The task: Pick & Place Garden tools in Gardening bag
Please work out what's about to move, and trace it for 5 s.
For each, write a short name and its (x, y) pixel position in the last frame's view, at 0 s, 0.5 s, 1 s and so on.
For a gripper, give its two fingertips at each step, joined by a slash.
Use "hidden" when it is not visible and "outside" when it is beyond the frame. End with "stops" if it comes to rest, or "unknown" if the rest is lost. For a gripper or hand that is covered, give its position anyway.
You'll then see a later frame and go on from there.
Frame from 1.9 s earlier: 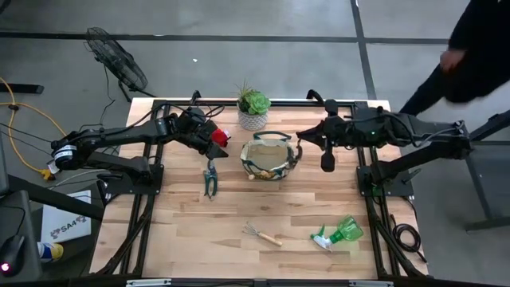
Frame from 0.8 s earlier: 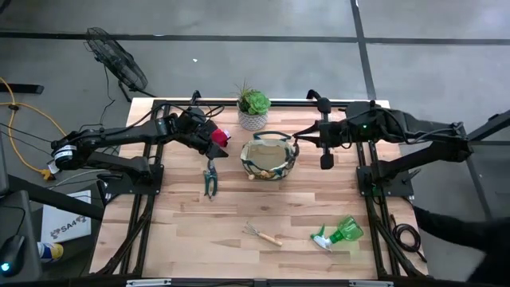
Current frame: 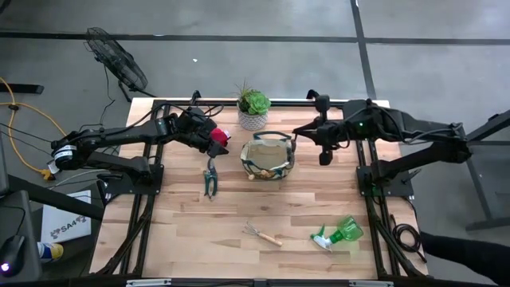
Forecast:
floral canvas gardening bag: (268, 156) (268, 156) (268, 157) (269, 159) (269, 156) (269, 156) (268, 156) (260, 151) stops
dark-handled garden snips: (292, 151) (293, 150) (294, 153) (294, 159) (294, 156) (294, 159) (290, 155) (281, 148) stops
robot's right gripper: (294, 131)/(294, 131) (293, 131)/(293, 131) (296, 143)/(296, 143) (302, 143)/(302, 143) (299, 141)/(299, 141) (293, 143)/(293, 143) (283, 137)/(283, 137) (277, 135)/(277, 135) (273, 145)/(273, 145) (273, 138)/(273, 137) (272, 130)/(274, 124)

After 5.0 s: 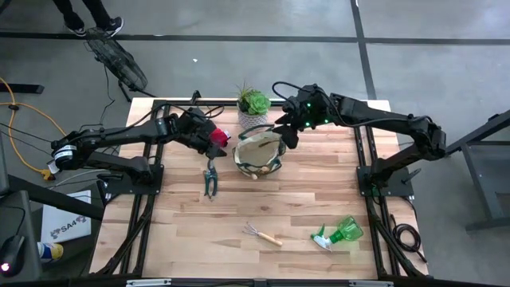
green-handled pruning shears: (210, 179) (210, 179) (210, 179) (210, 179) (210, 179) (210, 179) (210, 179) (210, 179) (211, 178) (216, 171) (219, 159)
robot's left gripper: (223, 152)/(226, 155) (206, 166)/(209, 170) (194, 167)/(201, 170) (195, 168)/(202, 172) (197, 168)/(204, 172) (198, 171)/(203, 174) (200, 174)/(200, 174) (199, 175)/(199, 175) (198, 170)/(198, 170) (201, 161)/(201, 161) (205, 147)/(205, 147)
robot's right gripper: (272, 130)/(274, 123) (284, 130)/(287, 124) (291, 141)/(296, 136) stops

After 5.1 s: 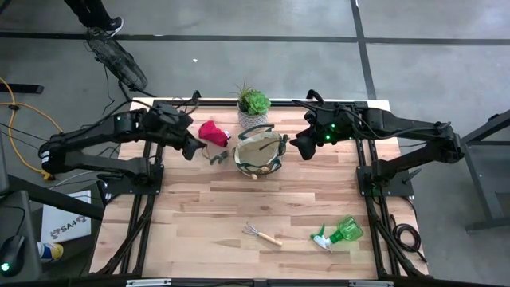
green-handled pruning shears: (219, 158) (215, 164) (218, 157) (223, 152) (232, 150) stops
robot's left gripper: (205, 145)/(205, 145) (209, 132)/(209, 132) (213, 127)/(213, 127) (219, 123)/(219, 123) (230, 123)/(230, 123) (231, 123)/(231, 123) (232, 122)/(232, 122) (234, 125)/(234, 125) (227, 126)/(227, 126) (221, 127)/(221, 127) (229, 122)/(229, 122)

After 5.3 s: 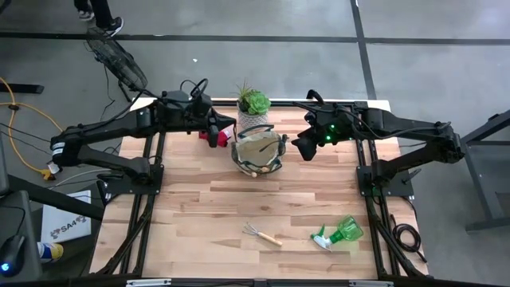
robot's left gripper: (235, 120)/(235, 120) (230, 122)/(230, 122) (218, 118)/(218, 118) (216, 112)/(216, 112) (217, 124)/(217, 124) (214, 137)/(214, 137) (227, 129)/(227, 129) (245, 136)/(245, 136) (233, 135)/(233, 135) (215, 127)/(215, 127) (207, 115)/(207, 115)

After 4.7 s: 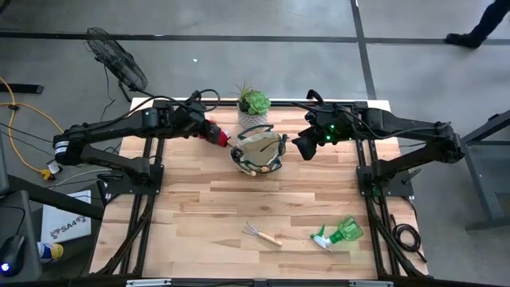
robot's left gripper: (214, 124)/(214, 124) (208, 117)/(208, 117) (211, 121)/(215, 122) (210, 122)/(217, 126) (210, 126)/(215, 129) (208, 128)/(212, 131) (207, 129)/(211, 132) (204, 131)/(208, 134) stops
robot's right gripper: (292, 141)/(297, 135) (292, 141)/(297, 135) (292, 143)/(297, 137) (289, 153)/(295, 146) (283, 167)/(291, 162) (279, 170)/(288, 167) (275, 167)/(284, 165) (274, 168)/(283, 167) (273, 165)/(282, 165) stops

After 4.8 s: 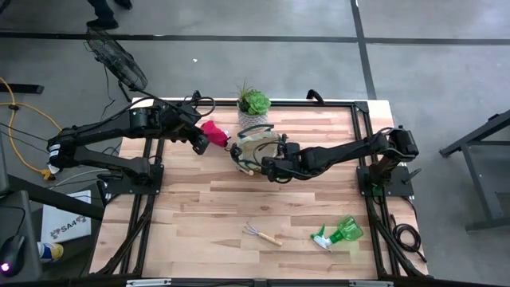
floral canvas gardening bag: (258, 150) (259, 152) (265, 157) (283, 164) (294, 163) (300, 155) (294, 161) (287, 167) (283, 171) stops
green-handled pruning shears: (236, 151) (236, 152) (244, 162) (267, 179) (287, 179) (303, 171) (303, 170) (303, 170) (303, 171) (305, 174) (307, 178)
dark-handled garden snips: (282, 146) (282, 146) (287, 146) (298, 144) hidden hidden hidden hidden hidden hidden hidden
robot's left gripper: (204, 132)/(207, 135) (204, 133)/(208, 136) (205, 134)/(208, 137) (207, 134)/(210, 137) (209, 135)/(212, 138) (213, 138)/(216, 141) (221, 145)/(224, 149) stops
robot's right gripper: (276, 165)/(281, 165) (278, 167)/(278, 167) (288, 169)/(288, 169) (311, 161)/(311, 161) (319, 146)/(319, 146) (318, 133)/(318, 133) (304, 138)/(304, 138) (287, 148)/(287, 148) (279, 155)/(279, 155) (280, 155)/(279, 151) (281, 156)/(281, 143)

